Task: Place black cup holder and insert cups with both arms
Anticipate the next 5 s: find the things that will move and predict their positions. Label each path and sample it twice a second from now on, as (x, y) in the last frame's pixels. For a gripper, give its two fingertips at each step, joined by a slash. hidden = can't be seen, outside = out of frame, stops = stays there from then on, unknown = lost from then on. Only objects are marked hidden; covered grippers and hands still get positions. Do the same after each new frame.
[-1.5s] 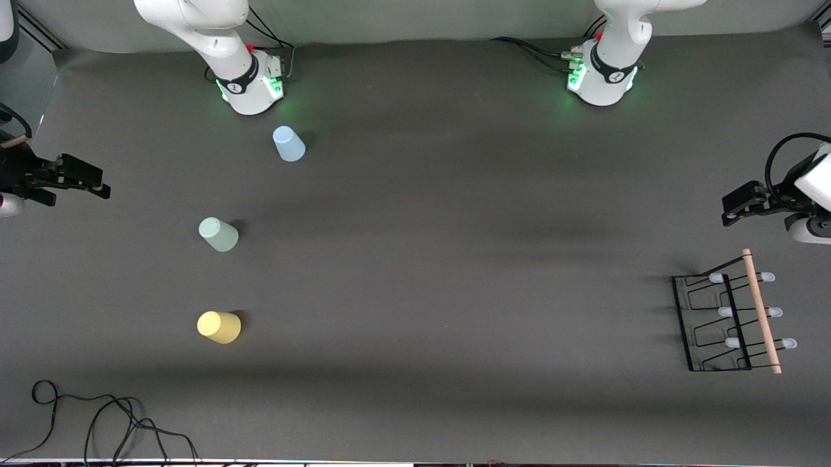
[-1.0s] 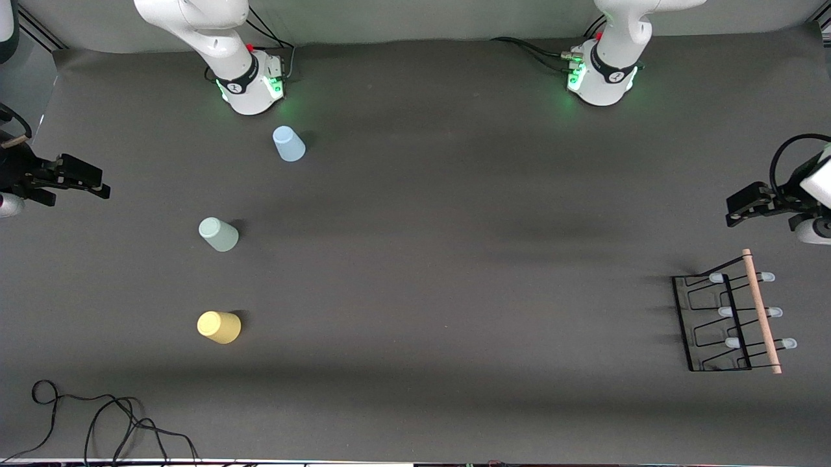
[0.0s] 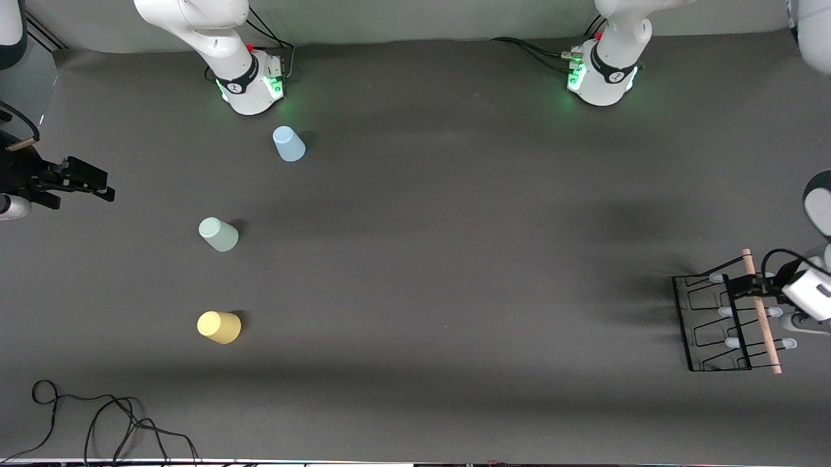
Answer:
black wire cup holder with wooden handle: (728, 315) (718, 315) (708, 315) (648, 300) (526, 266) (430, 236) (390, 227) (384, 231) stops
robot's left gripper: (735, 294)/(778, 298) (740, 304)/(762, 306) (748, 311)/(756, 312) (664, 296)/(672, 296) (521, 259)/(528, 258) (414, 214)/(421, 213) (375, 210)/(382, 210) (373, 215)/(380, 215) (361, 230)/(398, 228) (497, 256)/(544, 245) (626, 248)/(681, 240)
robot's right gripper: (61, 204)/(111, 197) (68, 210)/(118, 203) (71, 220)/(121, 214) (73, 217)/(121, 211) (66, 214)/(115, 209) (68, 214)/(116, 209) (83, 212)/(131, 208) (120, 184)/(164, 180) (126, 197)/(167, 194) (173, 225)/(207, 221) (191, 233)/(224, 230)

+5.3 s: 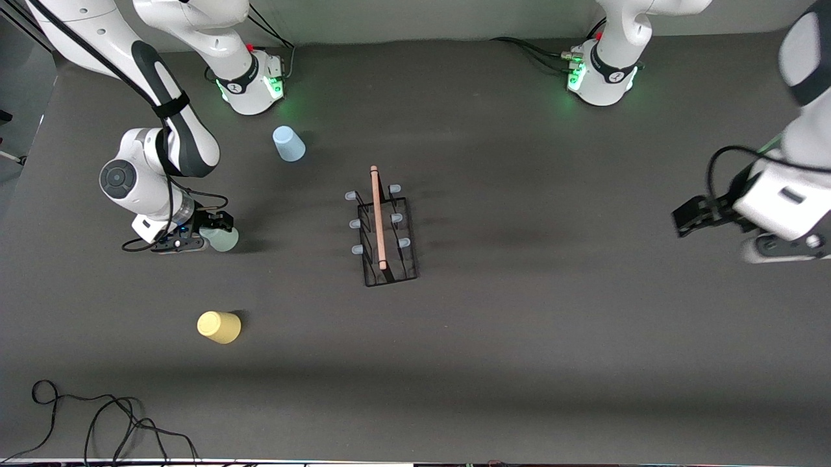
pale green cup: (218, 233) (201, 233) (177, 192) (280, 174) (333, 186) (348, 199) (356, 205) stops
yellow cup: (219, 327) (219, 327) (219, 327) (219, 327) (219, 327) (219, 327) (219, 327) (219, 327) (219, 327) (216, 325) (204, 318)
robot's left gripper: (683, 231)/(741, 227) (727, 191)/(788, 188) (731, 181)/(787, 178) (737, 180)/(796, 177) (735, 181)/(794, 177) (734, 181)/(792, 177) (738, 181)/(796, 177) (743, 181)/(802, 176) (748, 181)/(807, 175) (748, 180)/(807, 176) (723, 191)/(782, 190)
robot's right gripper: (202, 232)/(229, 229) (187, 230)/(211, 227) (161, 183)/(190, 186) (270, 160)/(292, 175) (324, 171)/(343, 188) (342, 185)/(360, 201) (339, 185)/(365, 208) (265, 202)/(297, 226) (141, 271)/(182, 279) (171, 317)/(208, 321) (192, 325)/(226, 328)

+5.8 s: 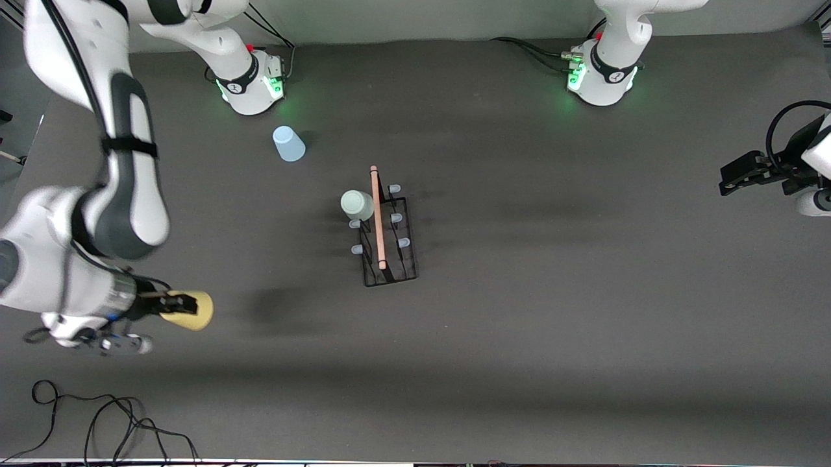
yellow cup: (187, 309) (215, 253) (321, 234) (346, 249) (357, 256) stops
robot's left gripper: (724, 190)/(783, 189) (732, 191)/(790, 189) (731, 192)/(789, 191) (729, 193)/(787, 191) (723, 192)/(779, 191) (723, 194)/(779, 193) (723, 195)/(780, 194) (714, 204)/(769, 207) stops
robot's right gripper: (167, 311)/(195, 310) (197, 250)/(226, 257) (303, 226)/(327, 243) (337, 242)/(357, 259) (344, 248)/(364, 265) (327, 230)/(357, 257) (271, 181)/(310, 207) (135, 176)/(180, 190) (46, 183)/(95, 183) (53, 185)/(102, 183) (48, 190)/(99, 189)

